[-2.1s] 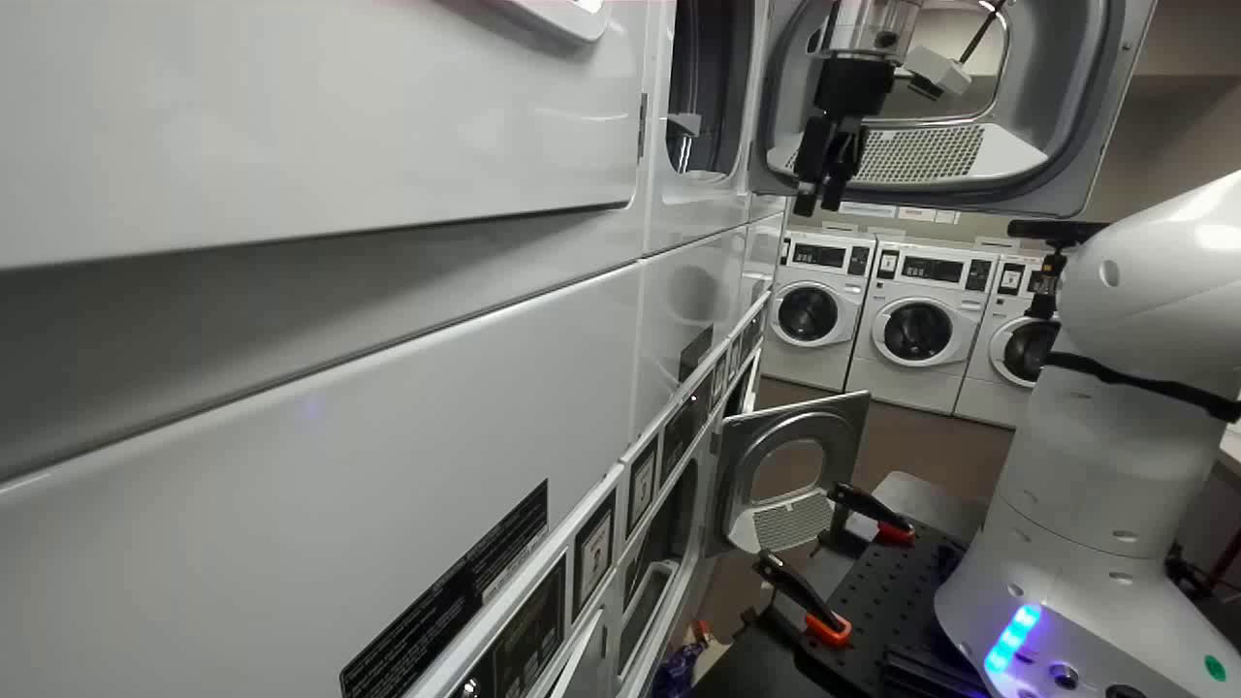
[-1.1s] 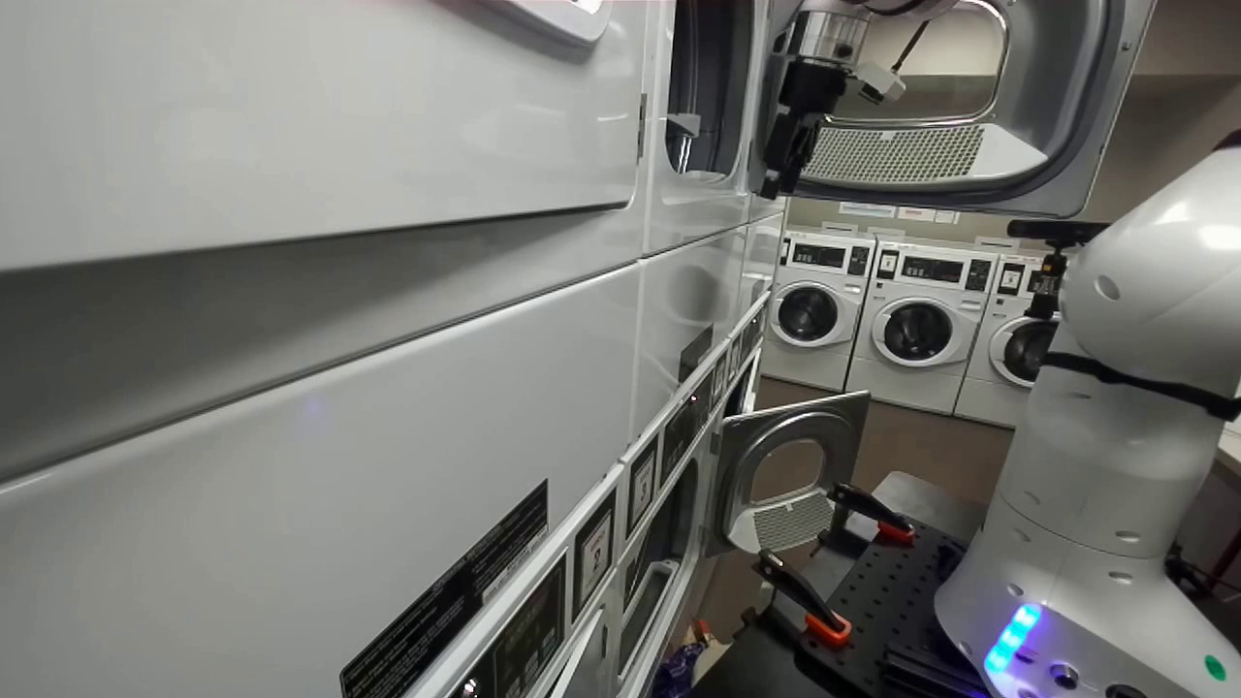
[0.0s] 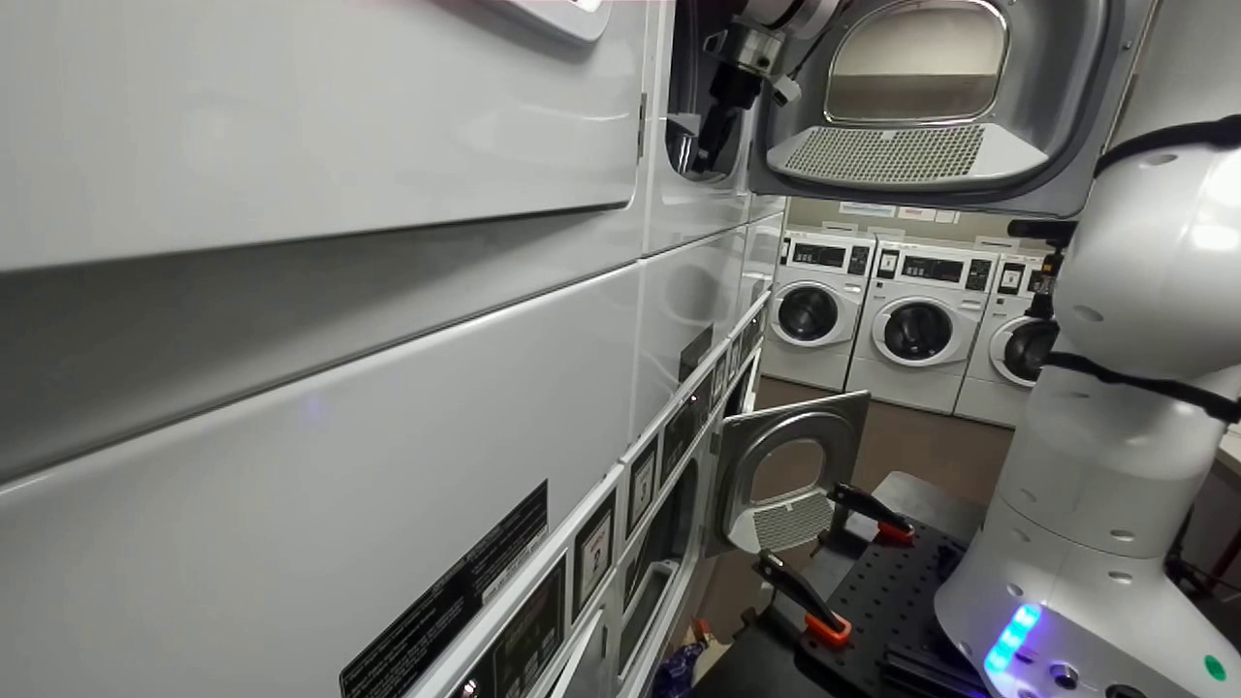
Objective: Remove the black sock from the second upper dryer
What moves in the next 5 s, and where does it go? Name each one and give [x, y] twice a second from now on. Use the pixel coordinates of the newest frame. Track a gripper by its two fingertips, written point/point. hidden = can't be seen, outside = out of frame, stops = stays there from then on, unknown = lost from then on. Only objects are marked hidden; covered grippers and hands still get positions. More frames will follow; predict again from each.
gripper: [707, 167]/[698, 172] [707, 178]/[696, 181] [696, 175]/[684, 177] [690, 189]/[677, 191] [683, 199]/[676, 201] [681, 199]/[680, 199] [690, 171]/[688, 171] [717, 136]/[714, 136] [724, 143]/[710, 142] [715, 158]/[696, 158] [710, 181]/[691, 182]

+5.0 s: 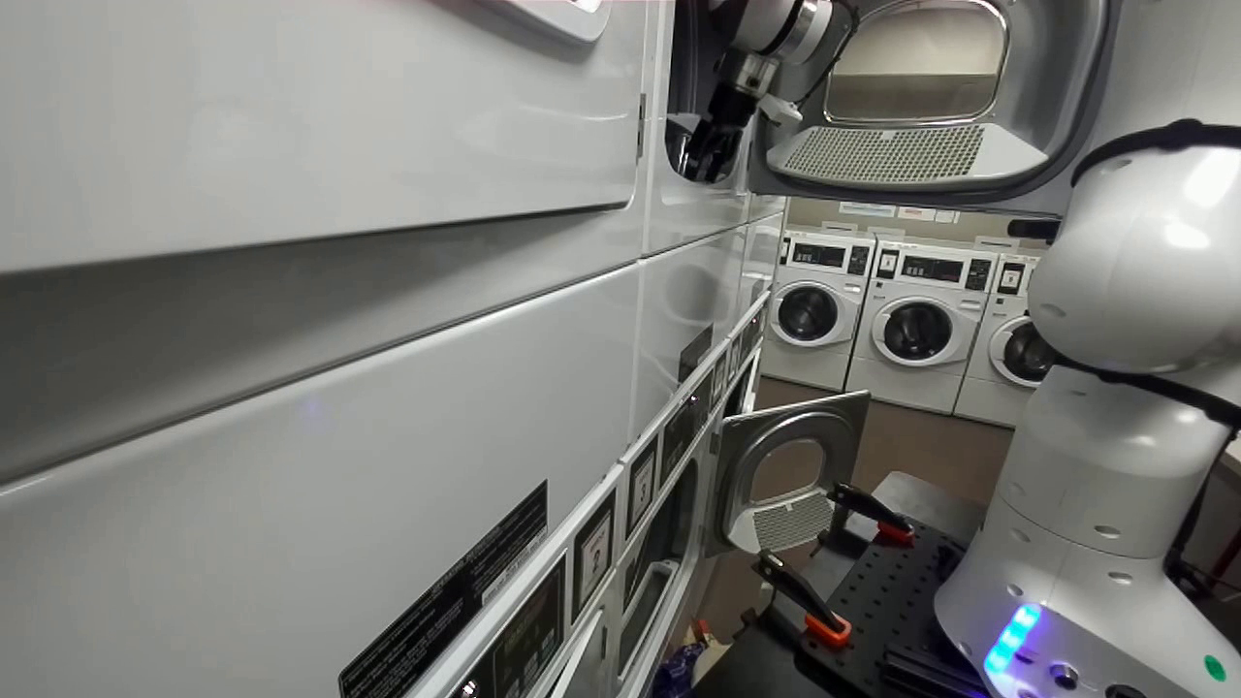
black sock: hidden hidden hidden hidden hidden hidden hidden hidden [690, 173] [712, 164] [748, 163]
gripper: [710, 181]/[691, 182] [708, 180]/[690, 182] [694, 177]/[676, 179] [690, 189]/[671, 192] [692, 196]/[673, 200] [689, 198]/[679, 202] [689, 197]/[687, 198] [689, 197]/[687, 198] [691, 190]/[689, 191] [726, 154]/[725, 153] [761, 131]/[760, 130]

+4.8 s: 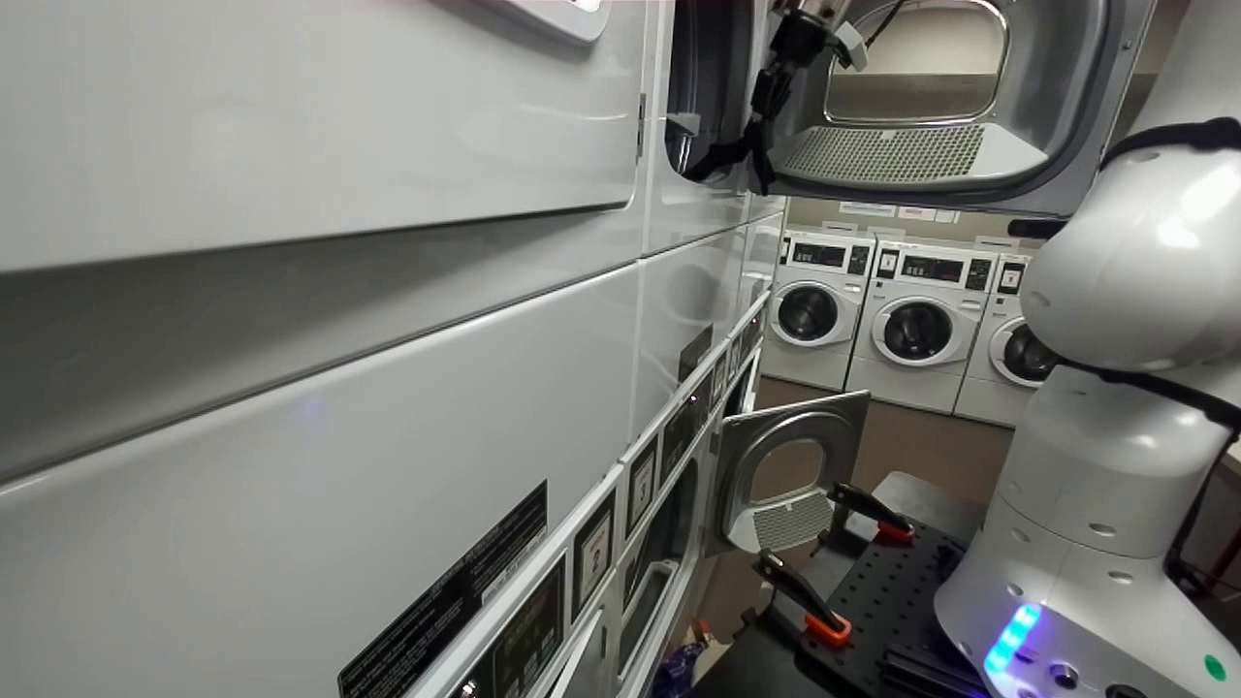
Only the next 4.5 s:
black sock: [735, 157] [767, 173] [820, 208] [823, 237] [803, 273] [777, 309] [734, 441] hidden hidden hidden
gripper: [750, 137]/[749, 136] [779, 142]/[778, 140] [819, 165]/[819, 164] [829, 198]/[830, 196] [811, 229]/[812, 227] [787, 262]/[787, 260] [761, 293]/[764, 289] [757, 296]/[768, 288] [773, 261]/[781, 255] [789, 203]/[792, 196]

